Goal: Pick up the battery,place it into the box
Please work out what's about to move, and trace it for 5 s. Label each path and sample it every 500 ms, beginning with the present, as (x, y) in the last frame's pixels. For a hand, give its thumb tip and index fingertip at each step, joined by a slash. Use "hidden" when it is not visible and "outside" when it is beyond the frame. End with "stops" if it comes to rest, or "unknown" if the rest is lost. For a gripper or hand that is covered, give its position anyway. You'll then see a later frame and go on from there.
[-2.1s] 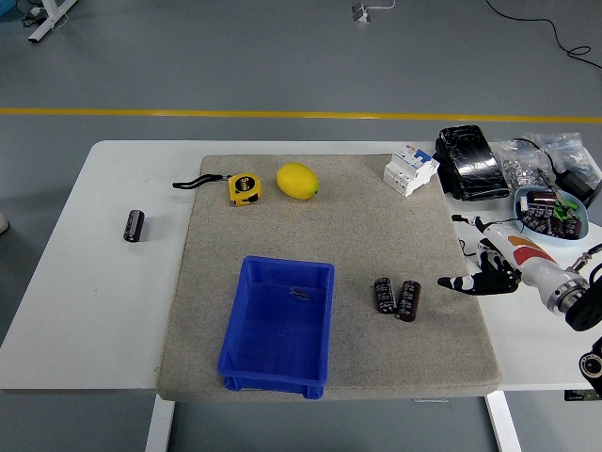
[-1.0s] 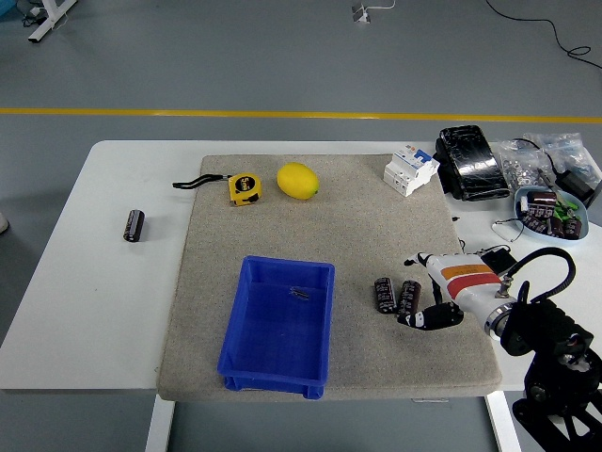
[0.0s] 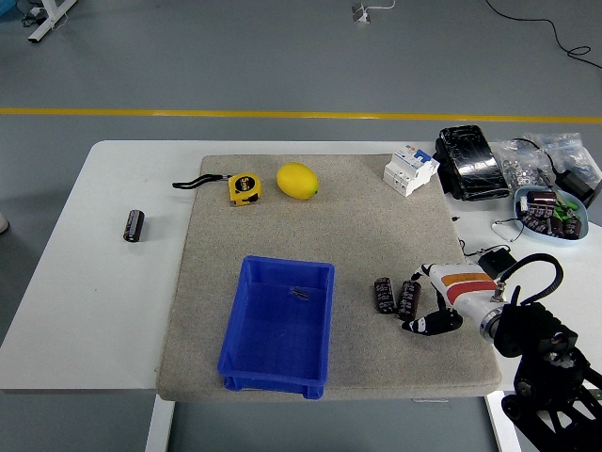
dark brown cylindrical battery: (408, 300) (409, 301) (408, 304) (411, 298) (409, 298) (409, 298) (409, 298) (408, 296) (405, 295) (403, 281) (374, 278)
right robot hand: (403, 326)/(412, 279) (403, 324)/(417, 282) (399, 325)/(415, 284) (400, 315)/(417, 276) (398, 305)/(415, 267) (398, 312)/(410, 268) (402, 316)/(411, 268) (402, 315)/(414, 277) (398, 314)/(411, 275) (394, 300)/(409, 261) (367, 298)/(378, 255)

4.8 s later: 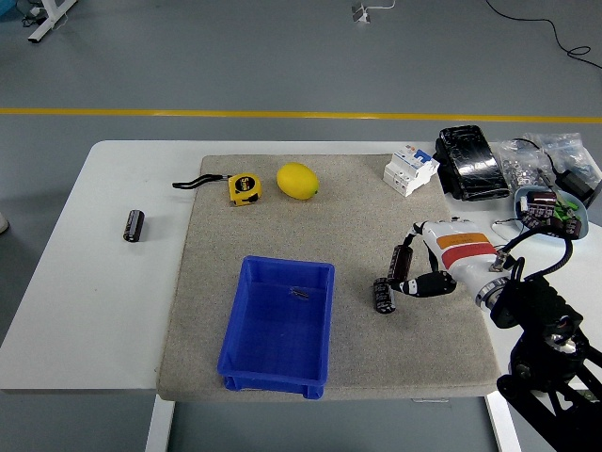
dark brown cylindrical battery: (400, 266) (335, 294) (287, 317) (285, 330) stops
right robot hand: (390, 285)/(405, 245) (331, 317)/(337, 271) (287, 343)/(285, 292) (302, 315)/(292, 250) (357, 301)/(348, 242) (379, 307)/(375, 256) (384, 316)/(381, 268) (383, 318)/(384, 276) (382, 317)/(388, 280) (380, 315)/(388, 280) (375, 307)/(385, 271)

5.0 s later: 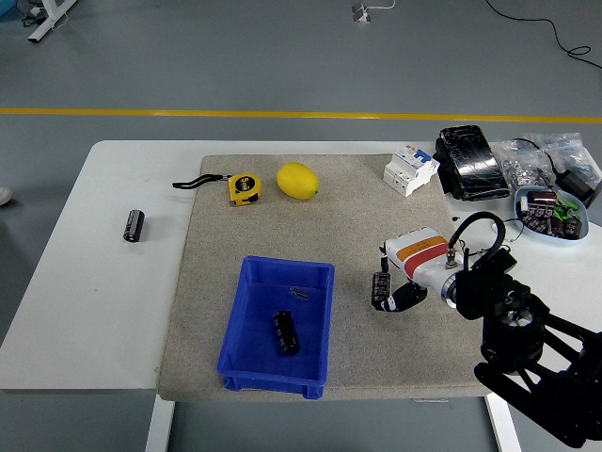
dark brown cylindrical battery: (287, 332) (287, 332) (287, 332) (273, 332) (275, 333) (282, 334) (276, 334) (280, 334) stops
black cylindrical battery: (381, 290) (355, 248) (312, 298) (297, 332) (301, 342) stops
right robot hand: (375, 307)/(385, 271) (349, 268)/(359, 227) (311, 322)/(312, 277) (298, 337)/(283, 280) (317, 293)/(303, 227) (353, 231)/(362, 166) (413, 173)/(444, 117) (482, 171)/(494, 143) (534, 172)/(538, 171) stops

